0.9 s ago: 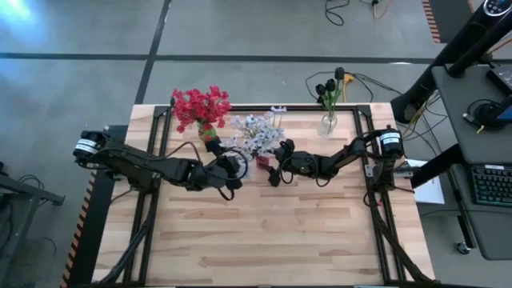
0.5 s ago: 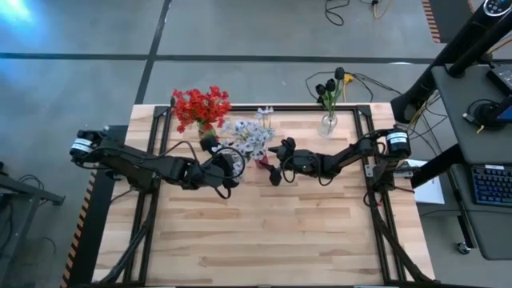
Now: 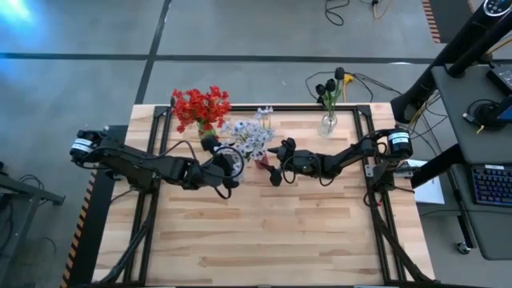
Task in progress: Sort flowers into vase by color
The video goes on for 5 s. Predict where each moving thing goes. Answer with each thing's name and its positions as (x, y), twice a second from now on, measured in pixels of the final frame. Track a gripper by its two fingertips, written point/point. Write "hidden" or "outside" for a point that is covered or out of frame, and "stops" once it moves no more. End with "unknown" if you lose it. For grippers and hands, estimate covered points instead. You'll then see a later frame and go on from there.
robot's left gripper: (235, 144)/(241, 156) (237, 143)/(243, 155) (224, 152)/(230, 166) (220, 150)/(227, 164) (211, 152)/(215, 166) (195, 145)/(199, 159) (183, 141)/(187, 154) (192, 152)/(195, 165) (197, 157)/(200, 170) stops
robot's right gripper: (260, 162)/(266, 150) (261, 164)/(267, 151) (273, 168)/(278, 154) (280, 164)/(285, 150) (289, 173)/(289, 156) (314, 172)/(313, 153) (336, 170)/(333, 151) (337, 179)/(333, 160) (330, 181)/(327, 163) stops

